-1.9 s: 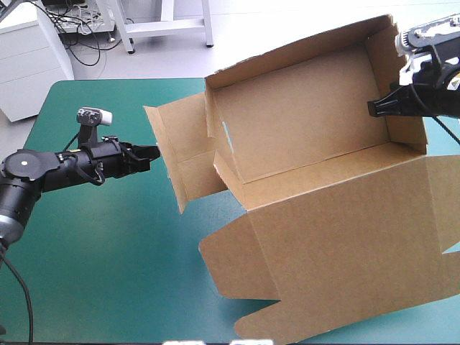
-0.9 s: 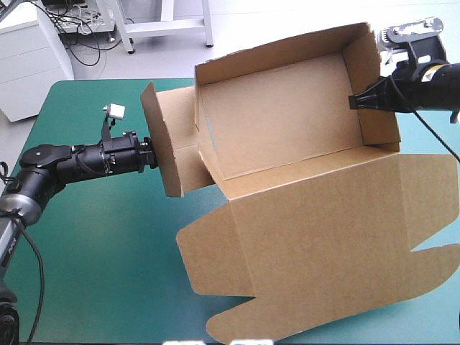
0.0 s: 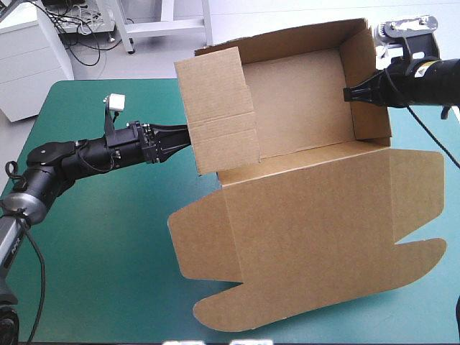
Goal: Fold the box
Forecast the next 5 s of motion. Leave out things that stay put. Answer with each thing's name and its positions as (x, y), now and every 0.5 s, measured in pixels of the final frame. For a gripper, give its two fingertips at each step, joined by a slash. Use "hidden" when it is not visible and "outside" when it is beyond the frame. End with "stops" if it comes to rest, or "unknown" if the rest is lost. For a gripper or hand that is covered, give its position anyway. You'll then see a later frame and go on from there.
brown cardboard box: (298, 175) (297, 172) (288, 164) (274, 154) (268, 154) (267, 158) (264, 166) (262, 187) (261, 213) (262, 227) (262, 229)
left gripper: (197, 131)/(197, 137) (200, 120)/(204, 130) (201, 116)/(209, 123) (196, 116)/(208, 110) (193, 111)/(203, 106) (192, 114)/(201, 111) (191, 119)/(199, 117) (189, 130)/(196, 129) (190, 149)/(198, 148) (192, 160)/(203, 160) (192, 163)/(208, 163)
right gripper: (360, 97)/(368, 96) (357, 96)/(365, 95) (346, 94)/(354, 93) (335, 90)/(343, 90) (332, 89)/(340, 89) (328, 92)/(336, 92) (323, 100)/(331, 100) (318, 115)/(326, 115) (313, 136)/(320, 136) (306, 150)/(317, 149) (296, 155)/(317, 152)

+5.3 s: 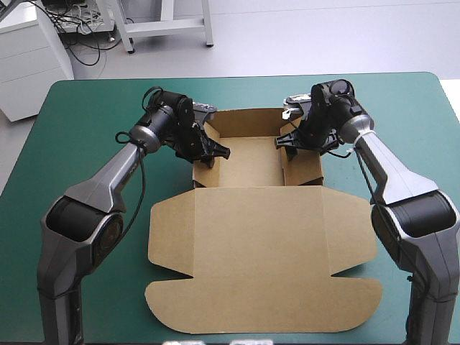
brown cardboard box: (262, 231) (262, 229) (262, 228) (262, 228) (288, 210) (316, 193) (378, 186) (393, 192) stops
left gripper: (191, 164)/(211, 165) (179, 137)/(200, 138) (132, 120)/(156, 128) (88, 181)/(101, 225) (75, 210)/(90, 255) (62, 236)/(80, 284) (60, 235)/(78, 283) (61, 235)/(78, 283) (63, 236)/(80, 284) (69, 242)/(86, 287) (76, 249)/(93, 292)
right gripper: (291, 157)/(317, 154) (300, 137)/(328, 134) (302, 131)/(330, 128) (297, 149)/(322, 146) (329, 138)/(345, 136) (365, 126)/(372, 127) (442, 130)/(444, 132) (459, 133)/(459, 138) (459, 124)/(459, 131) (437, 108)/(459, 112) (376, 143)/(402, 150)

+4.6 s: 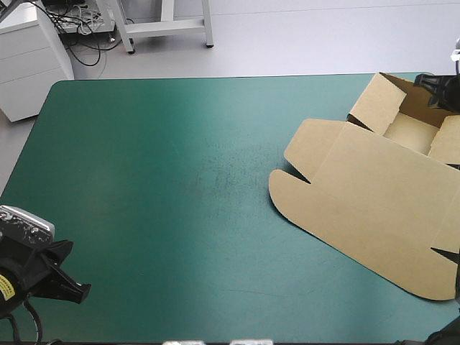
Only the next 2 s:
left gripper: (70, 244)/(88, 288) (78, 250)/(94, 293) (87, 258)/(101, 303) (93, 274)/(106, 319) (98, 290)/(109, 336)
right gripper: (432, 105)/(459, 109) (364, 152)/(390, 160) (347, 225)/(367, 212) (352, 271)/(369, 243) (359, 309)/(374, 269)

